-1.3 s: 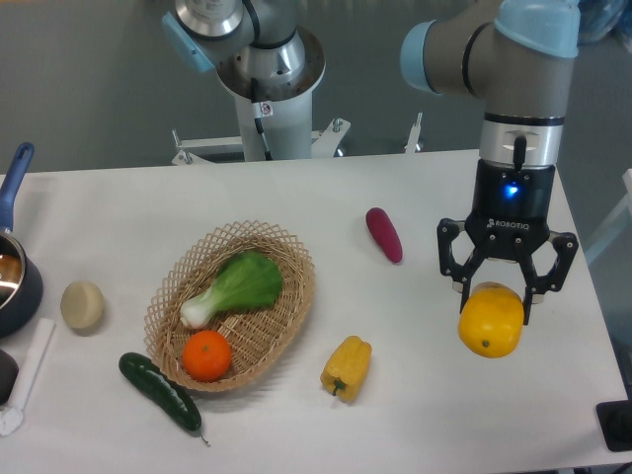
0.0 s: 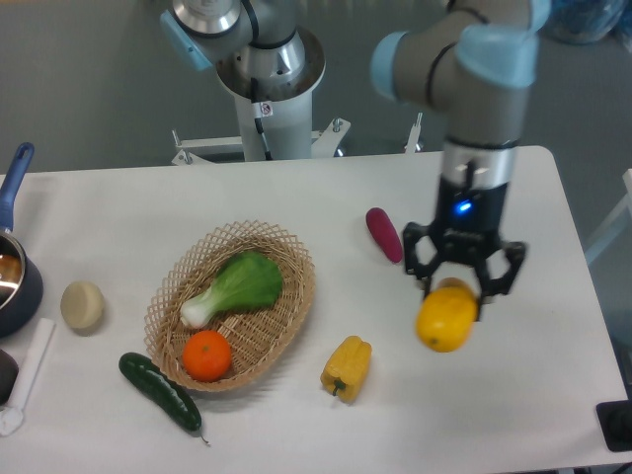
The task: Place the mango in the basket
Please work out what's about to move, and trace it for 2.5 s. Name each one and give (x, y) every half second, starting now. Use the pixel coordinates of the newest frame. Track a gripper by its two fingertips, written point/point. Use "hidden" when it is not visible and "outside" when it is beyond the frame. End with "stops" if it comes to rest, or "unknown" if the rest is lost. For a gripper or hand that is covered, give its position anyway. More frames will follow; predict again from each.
yellow mango: (446, 316) (333, 310) (267, 299) (239, 286) (211, 272) (204, 269)
black two-finger gripper: (425, 304)/(478, 317) (317, 297)/(362, 310) (258, 285)/(301, 301) (239, 271)/(285, 291) (220, 257)/(268, 280) (338, 264)/(403, 278)

